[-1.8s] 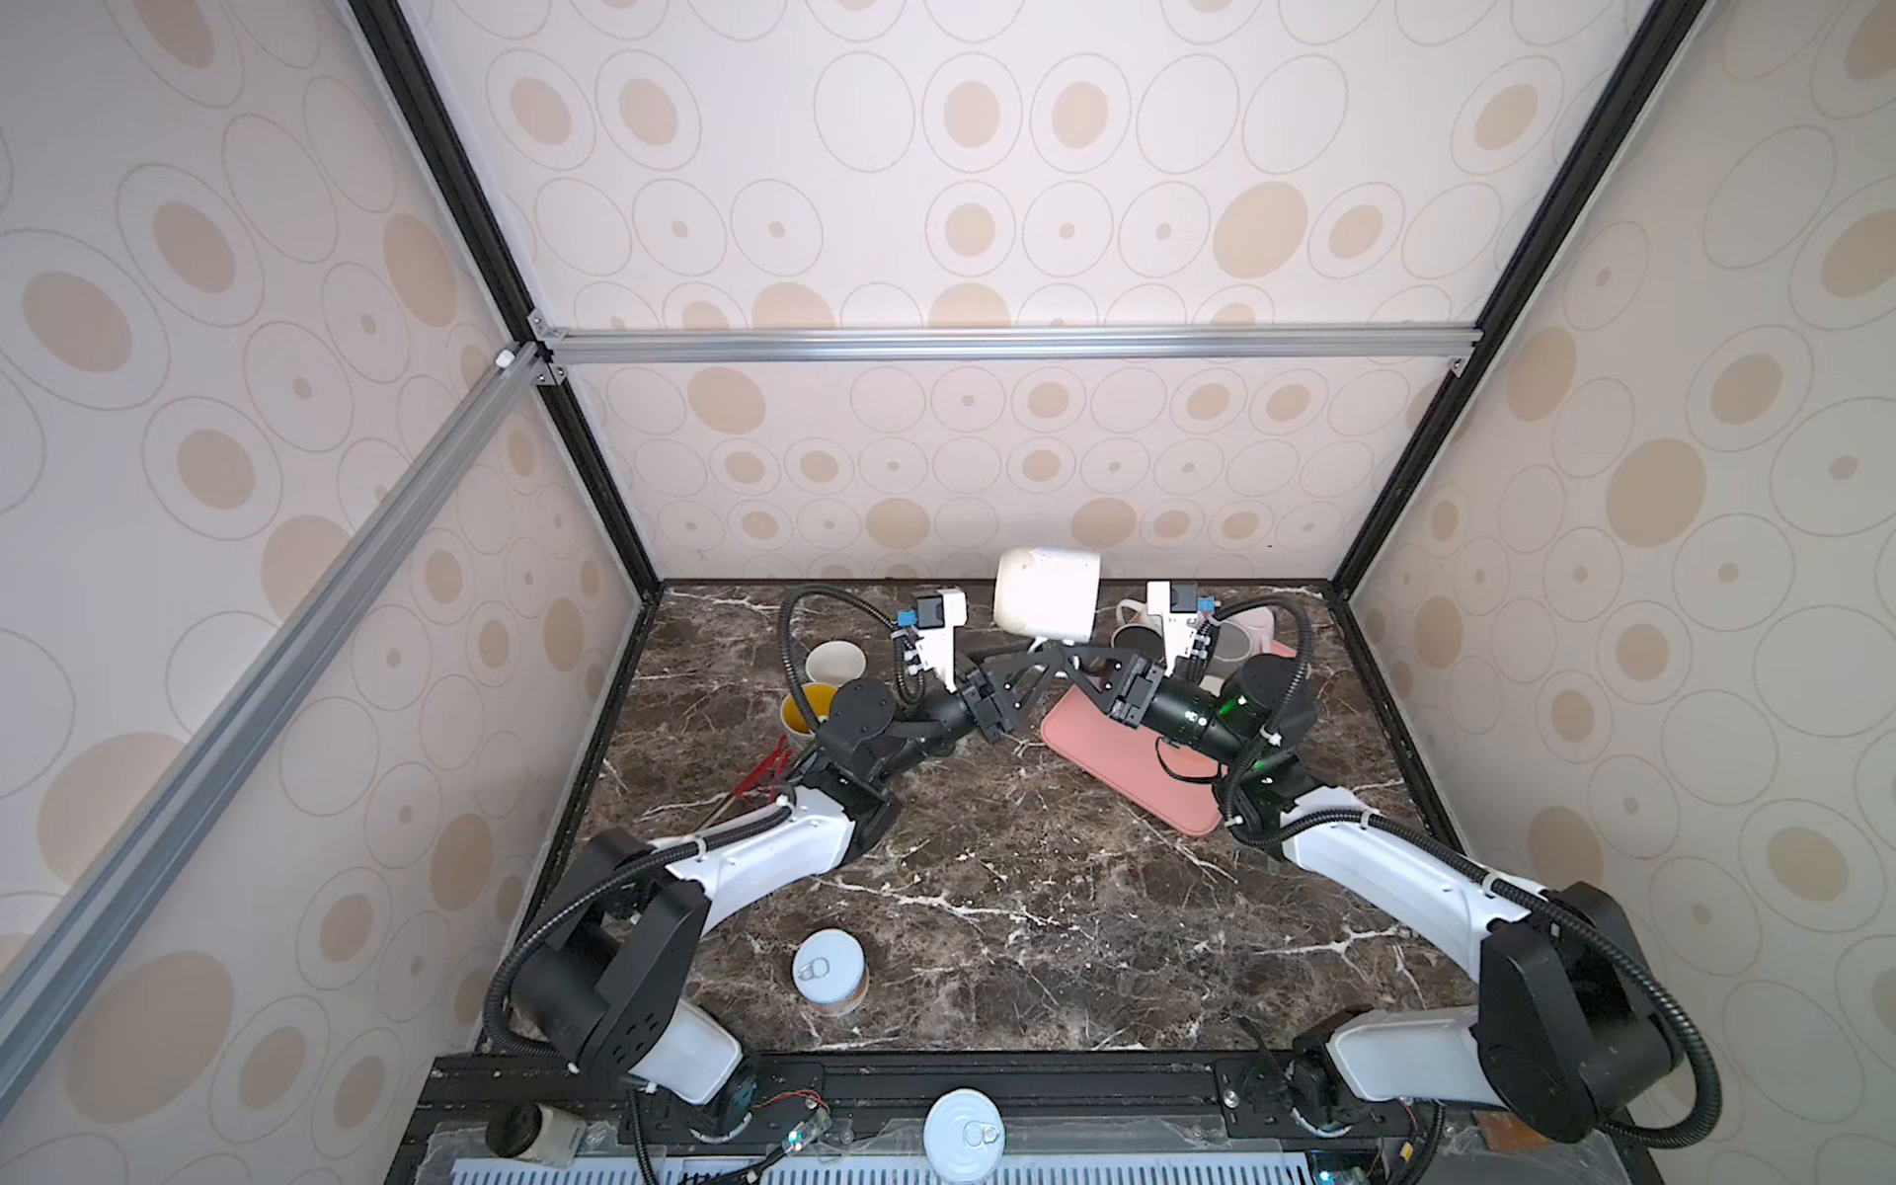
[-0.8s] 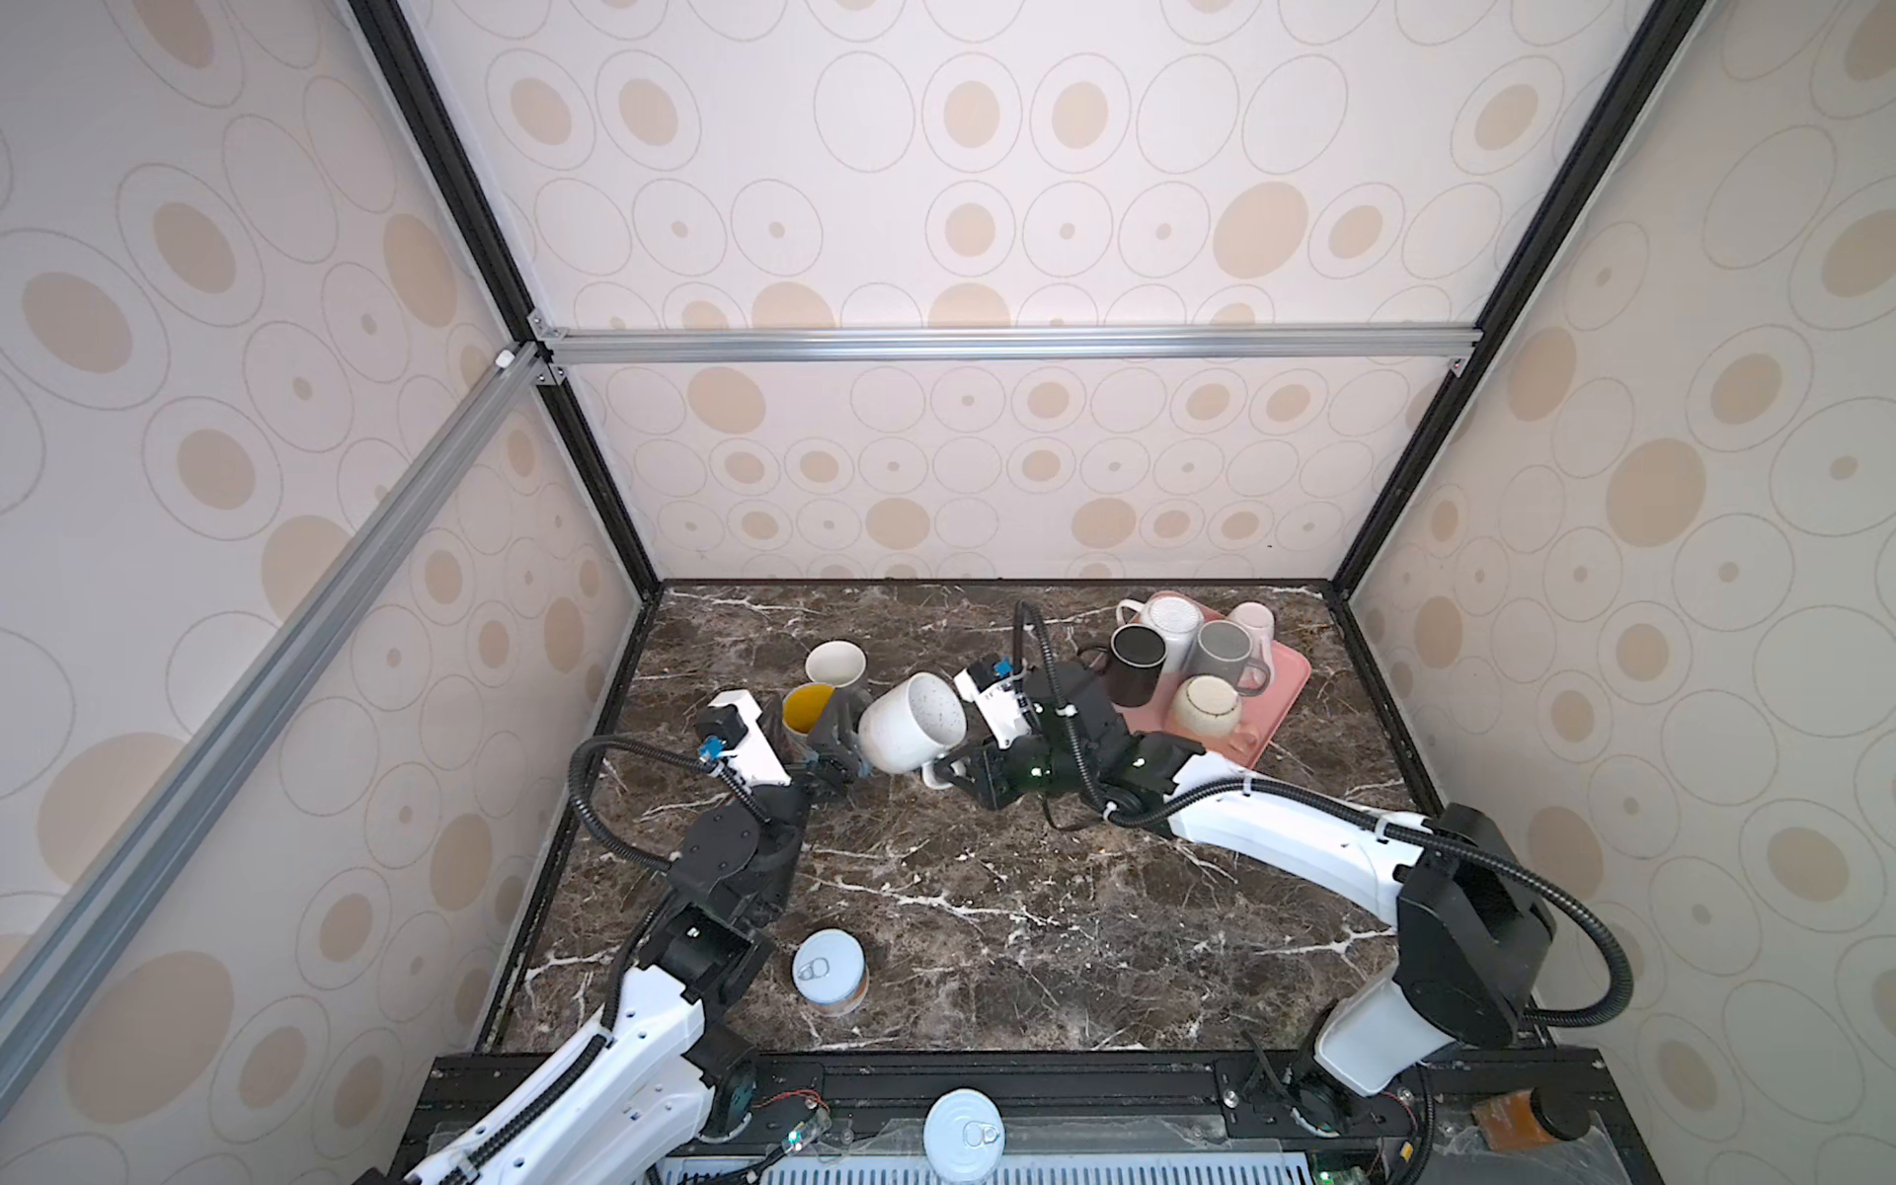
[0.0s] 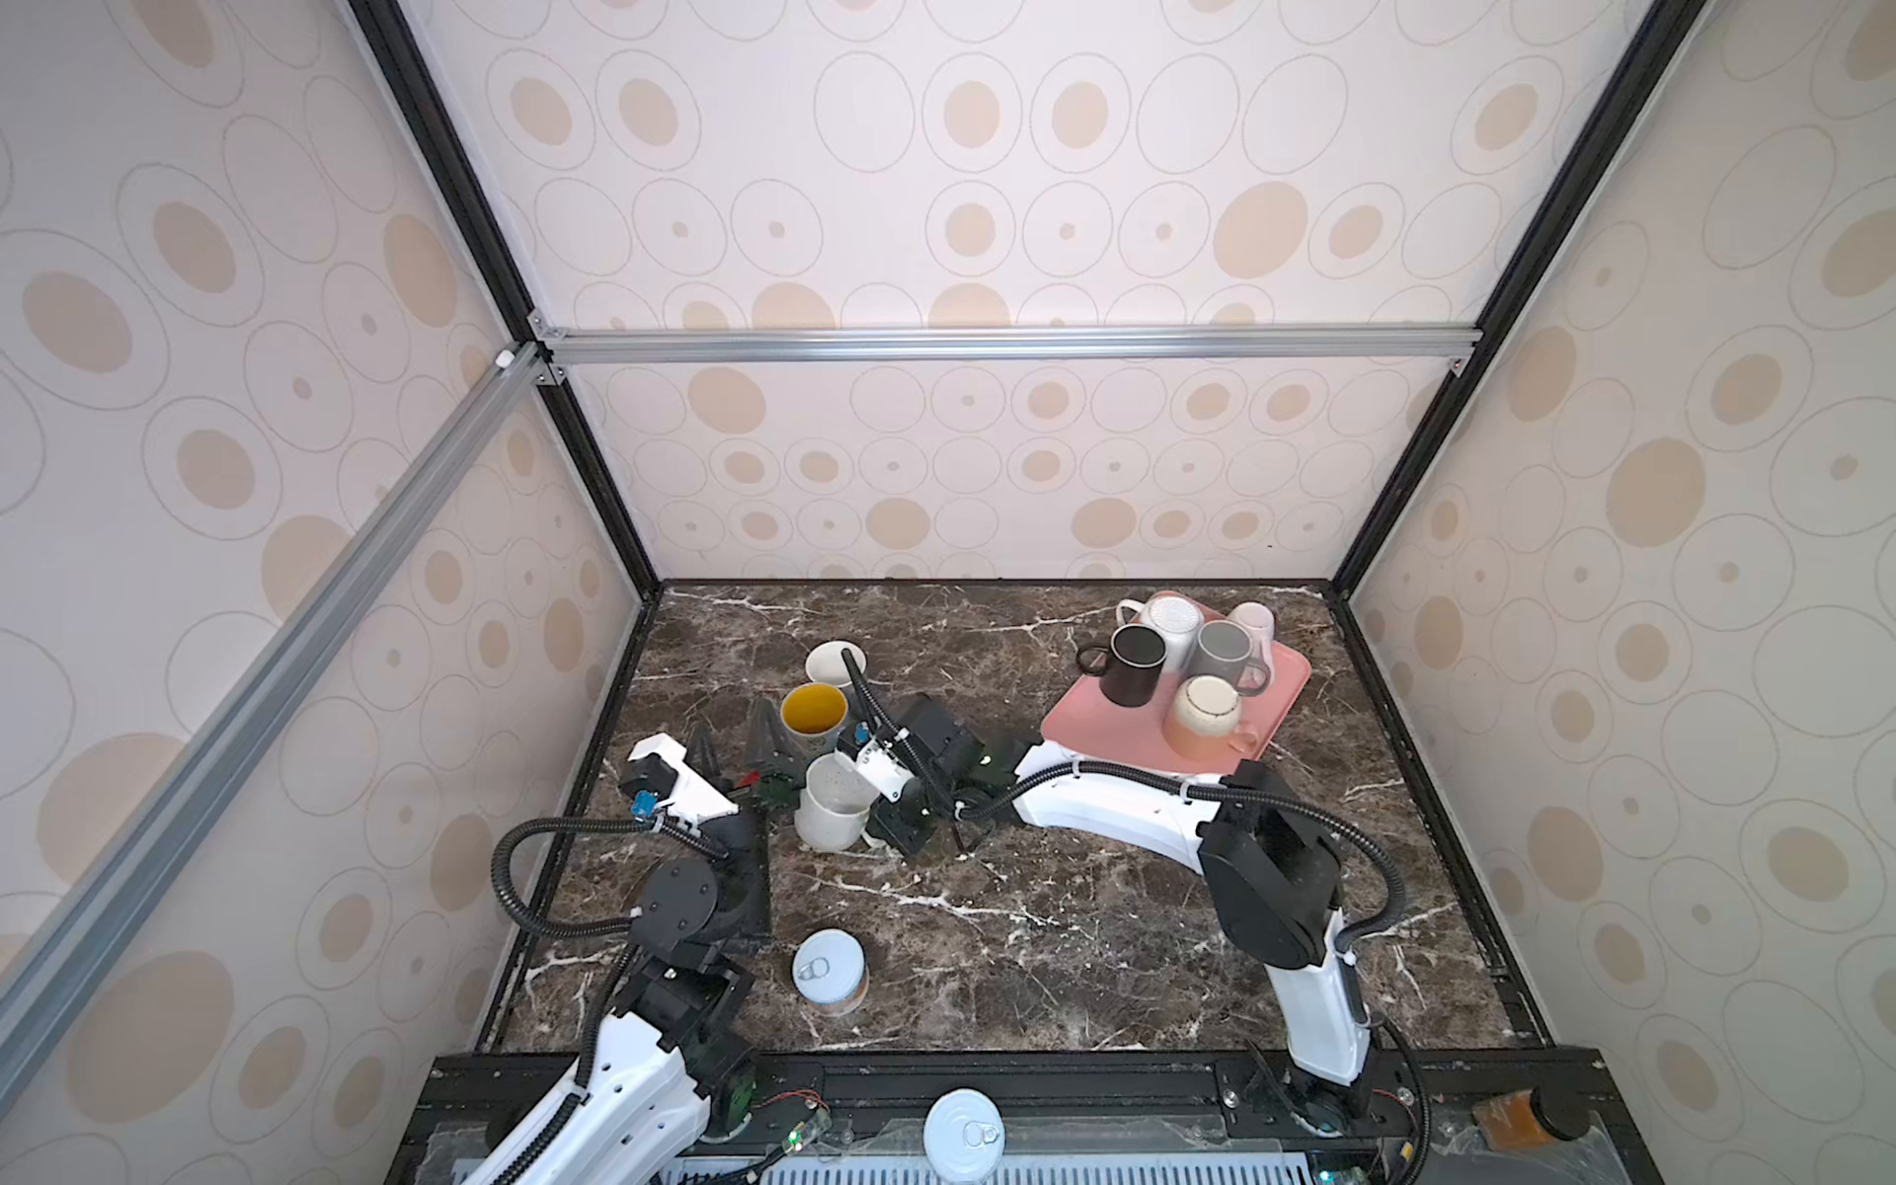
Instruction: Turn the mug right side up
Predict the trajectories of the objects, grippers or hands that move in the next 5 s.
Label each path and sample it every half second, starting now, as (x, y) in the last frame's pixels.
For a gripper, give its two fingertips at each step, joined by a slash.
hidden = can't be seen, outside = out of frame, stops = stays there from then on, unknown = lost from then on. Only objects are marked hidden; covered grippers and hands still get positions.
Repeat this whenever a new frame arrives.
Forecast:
peach and cream mug: (1206, 714) (1206, 714) (1206, 714) (1206, 714) (1206, 714) (1206, 714) (1205, 715) (1186, 724) (1149, 732) (1133, 728) (1135, 726)
robot's left gripper: (710, 721)/(768, 701) (707, 723)/(766, 701) (706, 723)/(766, 702) (753, 706)/(813, 692) (880, 680)/(928, 683) (1011, 703)/(1046, 712) (1069, 728)/(1101, 739) (1070, 730)/(1102, 741) (1067, 731)/(1100, 742) (1081, 727)/(1124, 742) (1101, 747)/(1145, 767)
robot's right gripper: (862, 823)/(868, 816) (846, 813)/(853, 805) (838, 808)/(855, 789) (871, 749)/(892, 732) (1101, 689)/(1129, 687) (1240, 702)/(1266, 714) (1255, 700)/(1277, 712) (1236, 731)/(1252, 741) (1150, 761)/(1166, 769) (1154, 762)/(1172, 770) (1179, 788)/(1198, 797)

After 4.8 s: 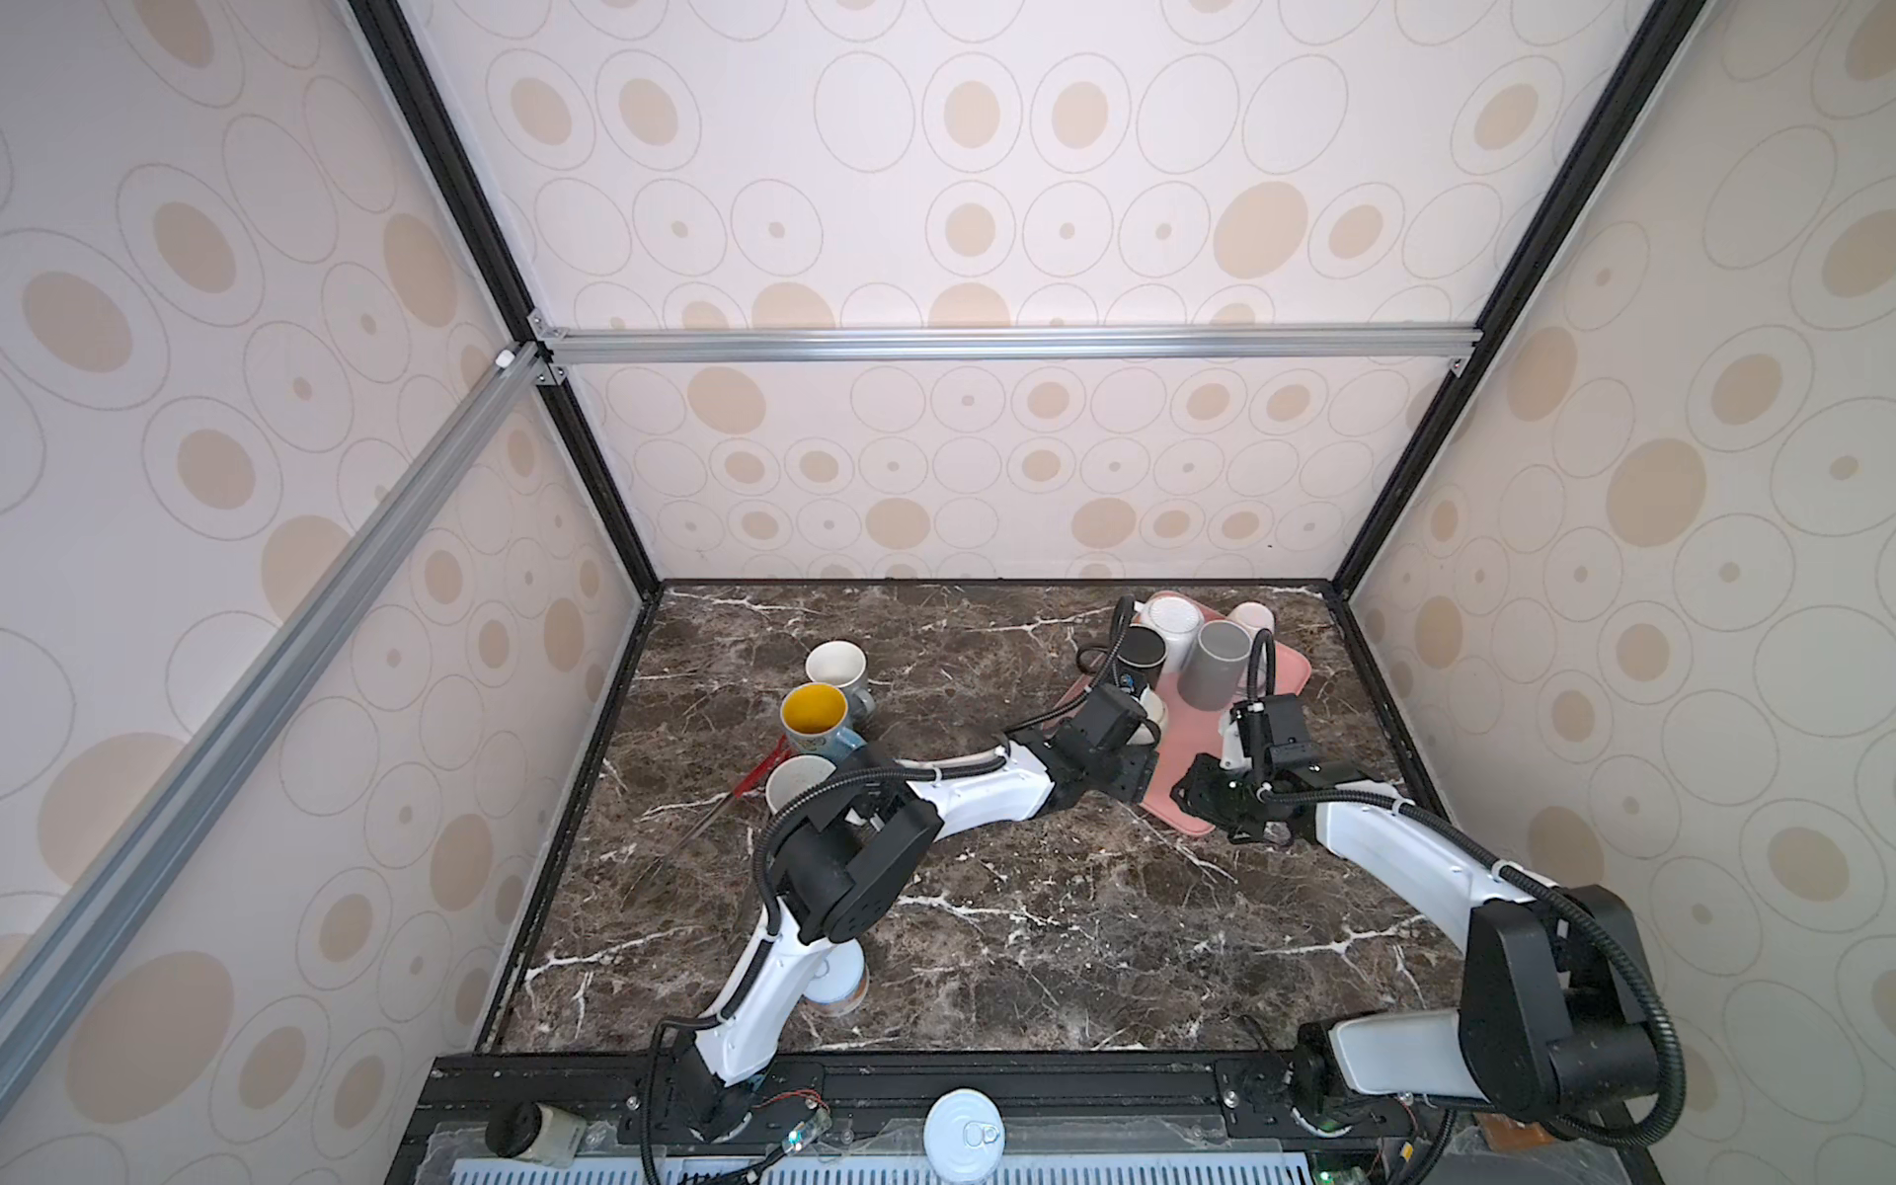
peach and cream mug: (1135, 726) (1135, 726) (1135, 726) (1138, 729) (1110, 676) (1072, 610) (1078, 588) (1074, 582) stops
robot's left gripper: (1104, 742)/(1149, 763) (1104, 745)/(1136, 759) (1115, 751)/(1125, 756) (1112, 762)/(1122, 767) (1088, 706)/(1098, 709) (1064, 654)/(1070, 655) (1071, 637)/(1074, 638) stops
robot's right gripper: (1174, 788)/(1193, 797) (1179, 788)/(1198, 797) (1185, 790)/(1203, 799) (1193, 790)/(1211, 800) (1177, 769)/(1189, 777) (1130, 722)/(1137, 725) (1105, 672)/(1107, 671) (1101, 658)/(1102, 656) (1076, 663)/(1076, 659) stops

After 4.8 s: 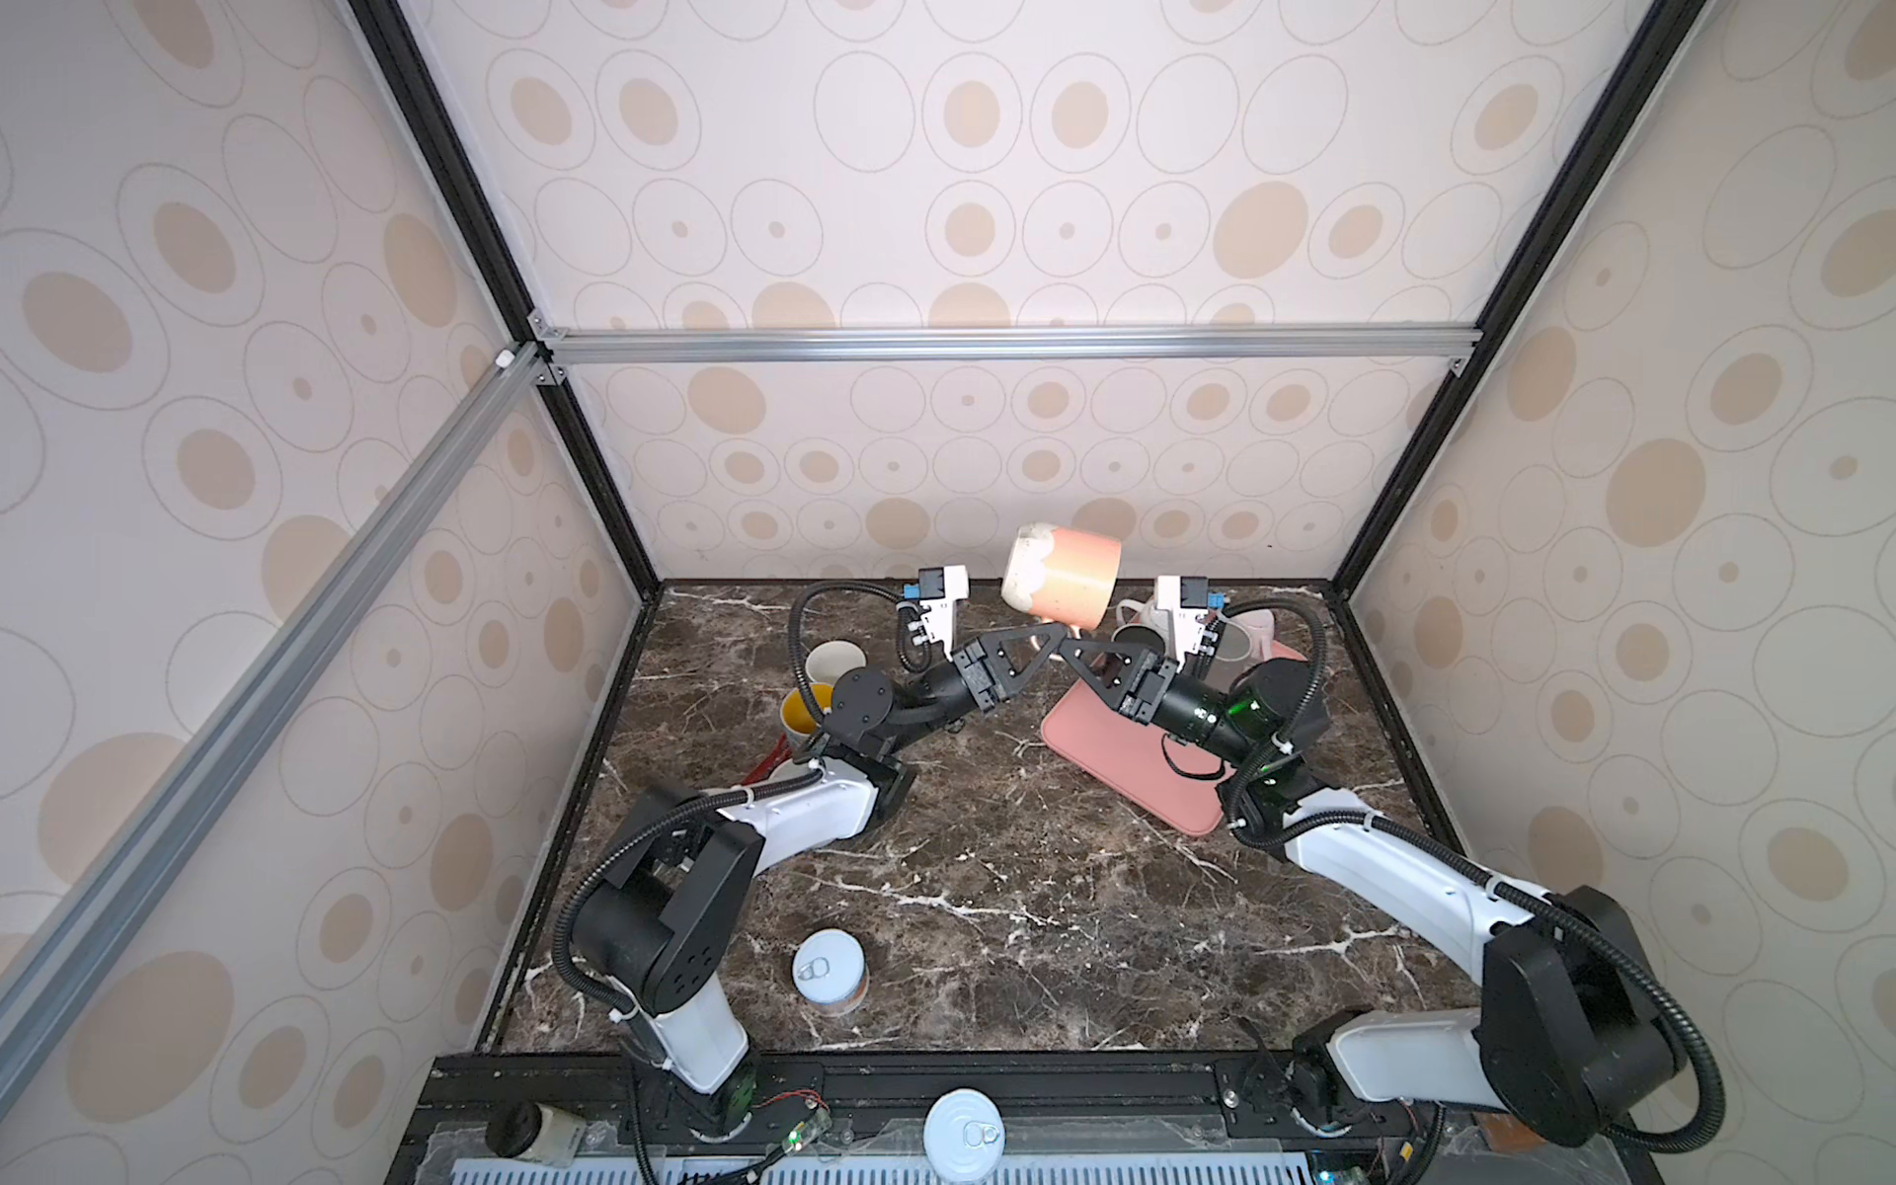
peach and cream mug: (1061, 578) (1056, 597) (1055, 610) (1048, 619) (1014, 630) (965, 644) (917, 658) stops
robot's left gripper: (1066, 633)/(1066, 634) (1059, 646)/(1061, 647) (1038, 658)/(1043, 658) (1015, 682)/(1026, 680) (949, 656)/(969, 658) (890, 648)/(914, 649) (869, 655)/(896, 656) (863, 670)/(891, 671) (862, 670)/(890, 671) (864, 671)/(891, 672) (887, 680)/(912, 680)
robot's right gripper: (1062, 654)/(1062, 653) (1064, 669)/(1064, 668) (1063, 673)/(1065, 674) (1057, 676)/(1060, 679) (1016, 664)/(1022, 666) (959, 682)/(967, 681) (935, 676)/(943, 673) (918, 686)/(925, 680) (926, 681)/(941, 669) (935, 671)/(956, 655) (977, 655)/(1002, 644)

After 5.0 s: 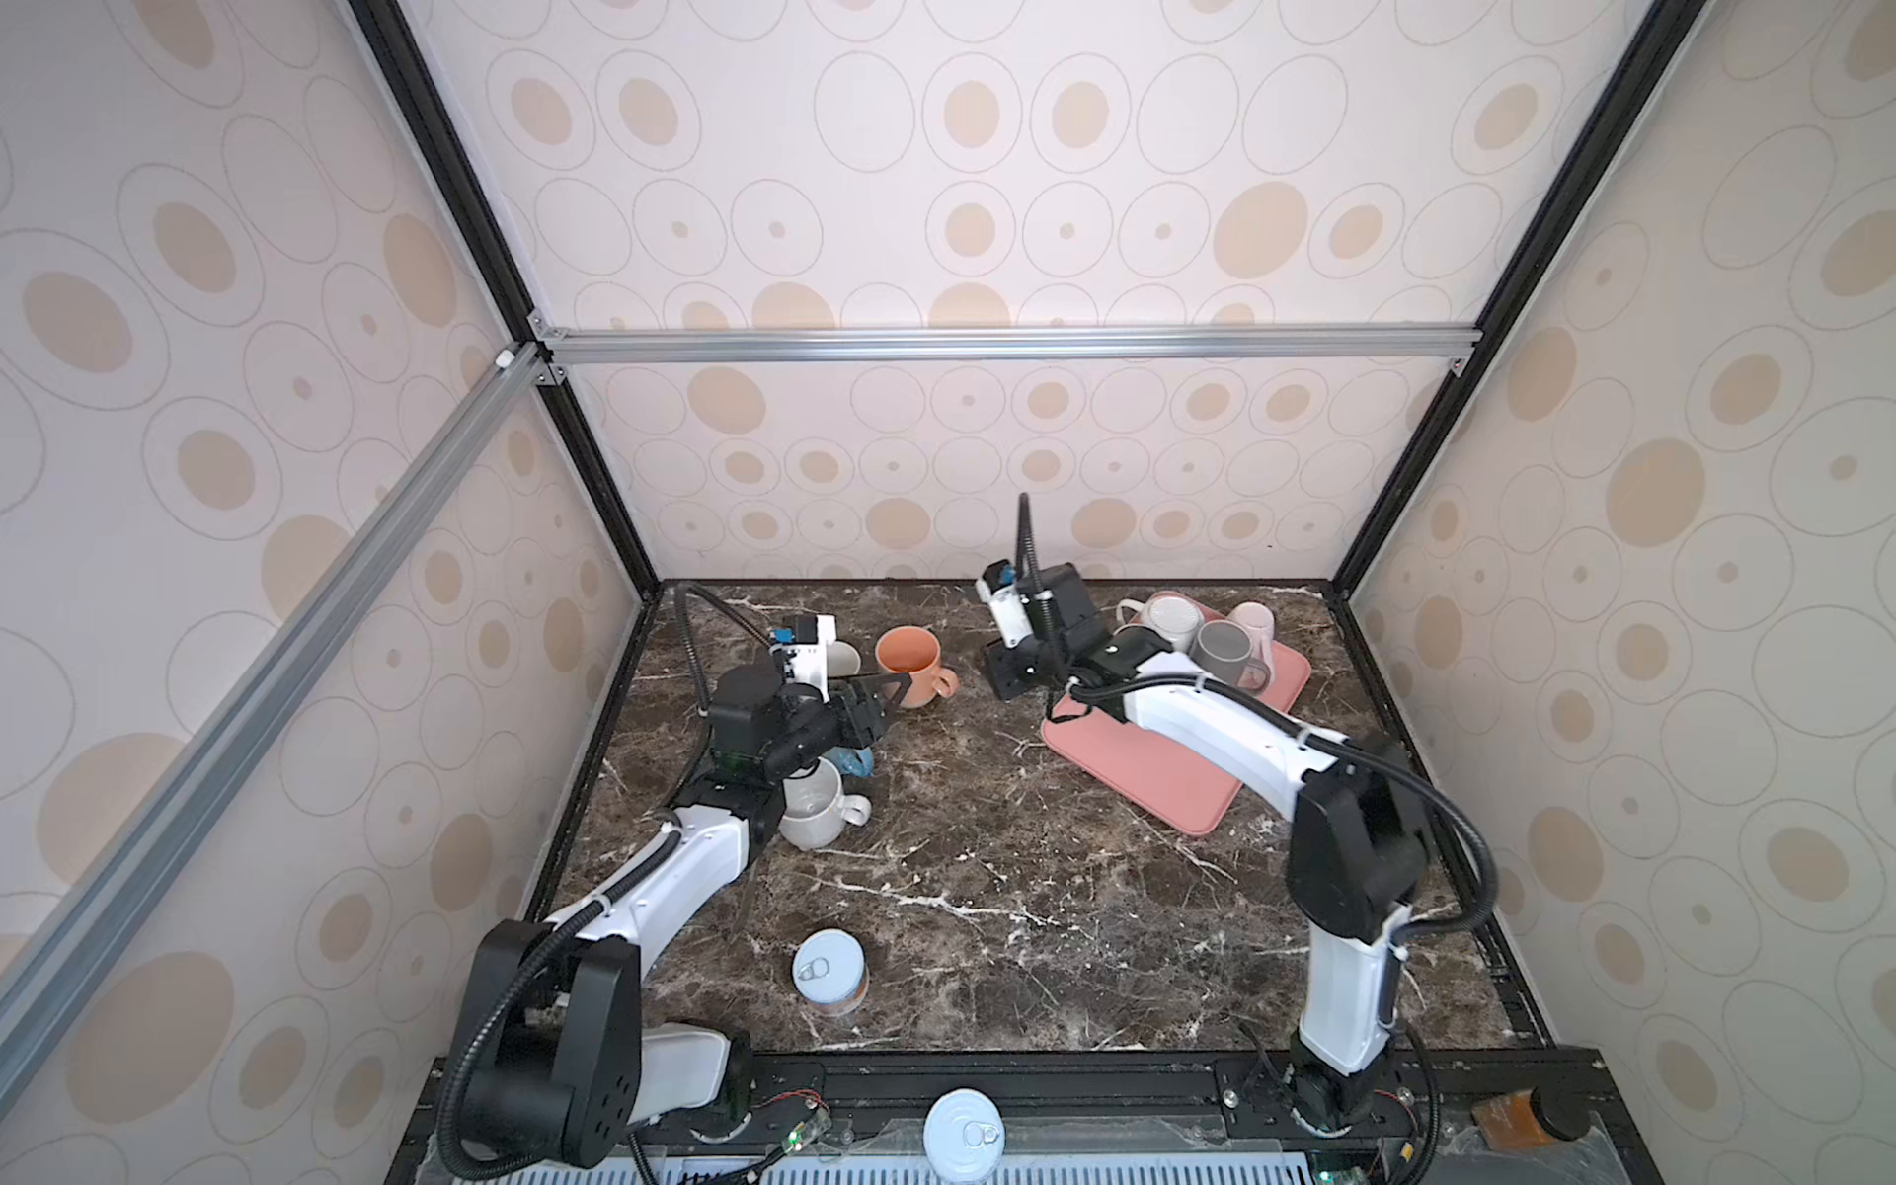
black mug: (1132, 664) (1132, 664) (1132, 664) (1132, 664) (1134, 666) (1135, 667) (1135, 667) (1135, 670) (1147, 702) (1126, 711) (1110, 715)
robot's left gripper: (887, 680)/(912, 680) (1012, 679)/(1040, 691) (1066, 641)/(1089, 659) (1097, 617)/(1114, 636) (1108, 660)/(1121, 674) (1128, 737)/(1145, 757) (1079, 628)/(1106, 651) (1103, 662)/(1119, 678) (1126, 706)/(1131, 713) (1096, 737)/(1106, 746) (1084, 739)/(1091, 745)
robot's right gripper: (977, 655)/(1002, 644) (1171, 677)/(1199, 683) (1159, 651)/(1185, 659) (1172, 686)/(1200, 694) (1190, 685)/(1218, 694) (1200, 720)/(1228, 730) (1207, 776)/(1236, 786) (1207, 778)/(1236, 789) (1209, 787)/(1238, 797) (1202, 801)/(1230, 812) (1202, 802)/(1230, 812)

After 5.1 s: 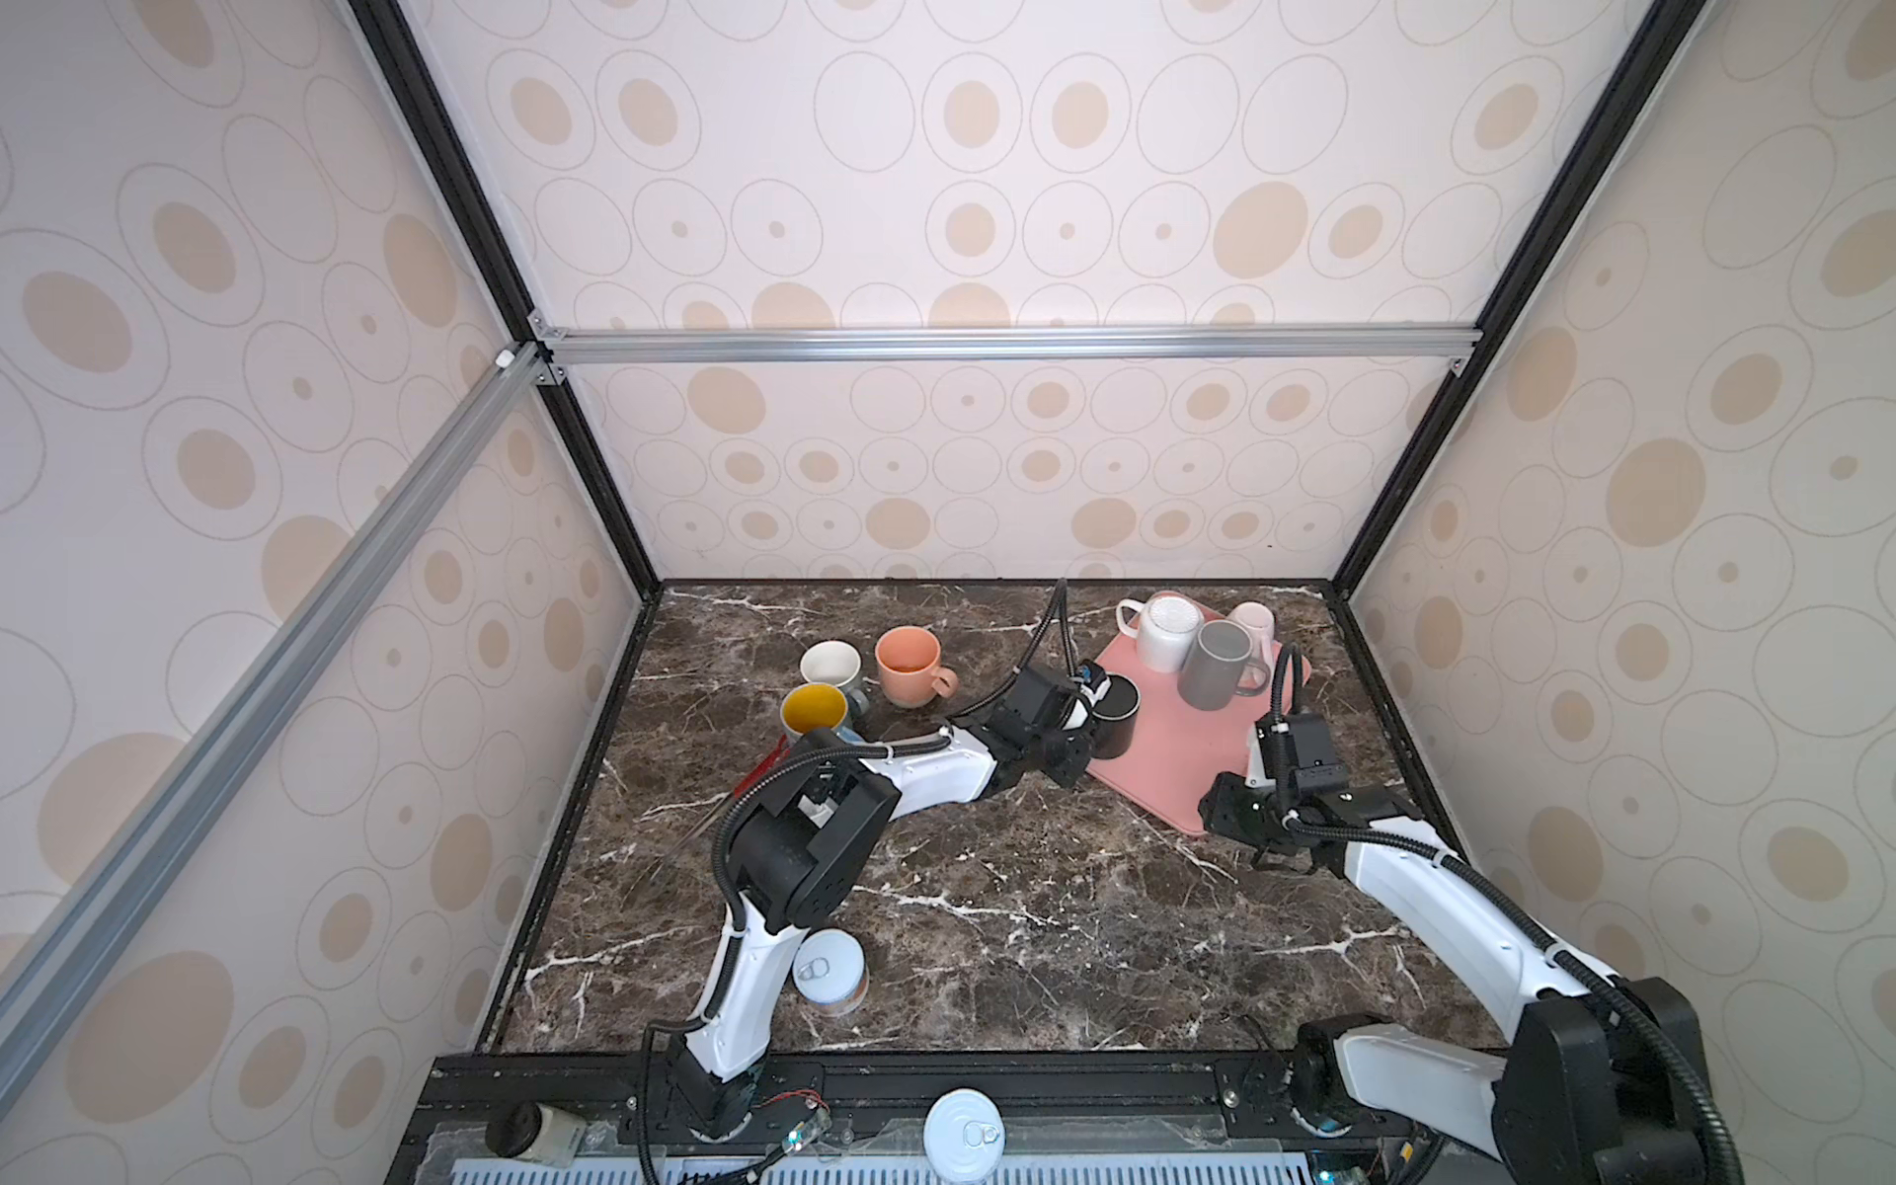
black mug: (1108, 714) (1102, 693) (1022, 607) (994, 580) (984, 588) (981, 590) (986, 594) (991, 600) (995, 610) (991, 653) (970, 675)
robot's left gripper: (1084, 739)/(1091, 744) (1075, 717)/(1083, 722) (999, 643)/(1006, 646) (976, 625)/(978, 631) (964, 647)/(966, 652) (962, 646)/(963, 651) (966, 648)/(966, 652) (965, 656)/(971, 667) (943, 678)/(962, 699) (913, 692)/(939, 713) (891, 696)/(921, 709)
robot's right gripper: (1202, 801)/(1230, 812) (1187, 780)/(1213, 790) (1117, 739)/(1132, 740) (1017, 702)/(1024, 694) (989, 697)/(989, 684) (979, 665)/(978, 654) (970, 656)/(969, 652) (967, 657)/(967, 655) (998, 664)/(1003, 662) (1022, 692)/(1031, 688) (992, 705)/(1001, 699)

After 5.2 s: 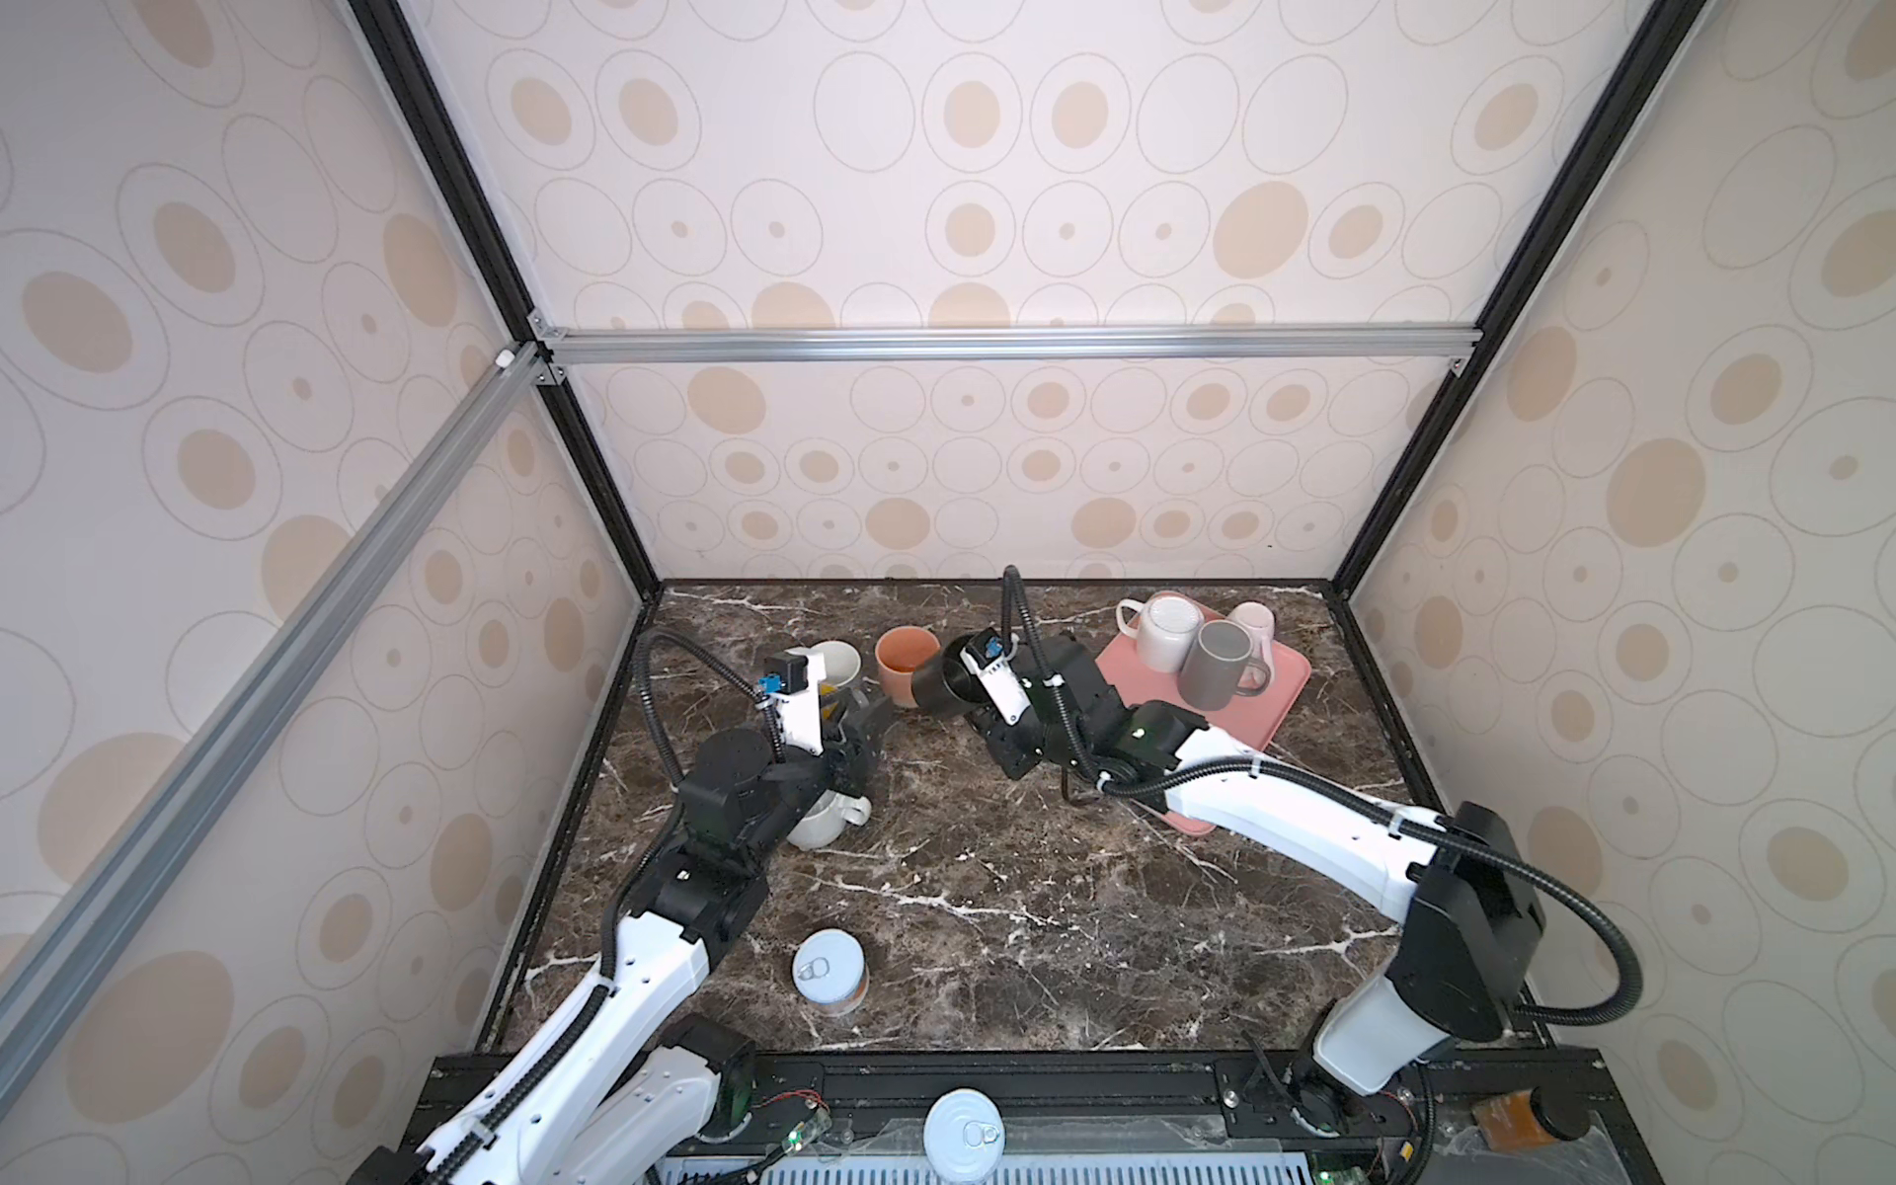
black mug: (957, 678) (930, 719) (920, 723) stops
robot's left gripper: (853, 692)/(889, 701) (809, 695)/(852, 699) (800, 697)/(845, 701) (798, 704)/(845, 709) (794, 710)/(843, 715) (797, 711)/(846, 716) (842, 724)/(884, 729) (937, 698)/(972, 705) (1063, 712)/(1094, 724) (1087, 711)/(1117, 722) (1086, 722)/(1116, 733)
robot's right gripper: (979, 713)/(988, 706) (949, 743)/(956, 736) (938, 743)/(945, 737) (933, 736)/(942, 726) (923, 723)/(941, 705) (927, 697)/(947, 678) (1057, 660)/(1082, 650) (1208, 604)/(1242, 609) (1212, 605)/(1248, 609) (1216, 609)/(1249, 612) (1219, 644)/(1250, 649)

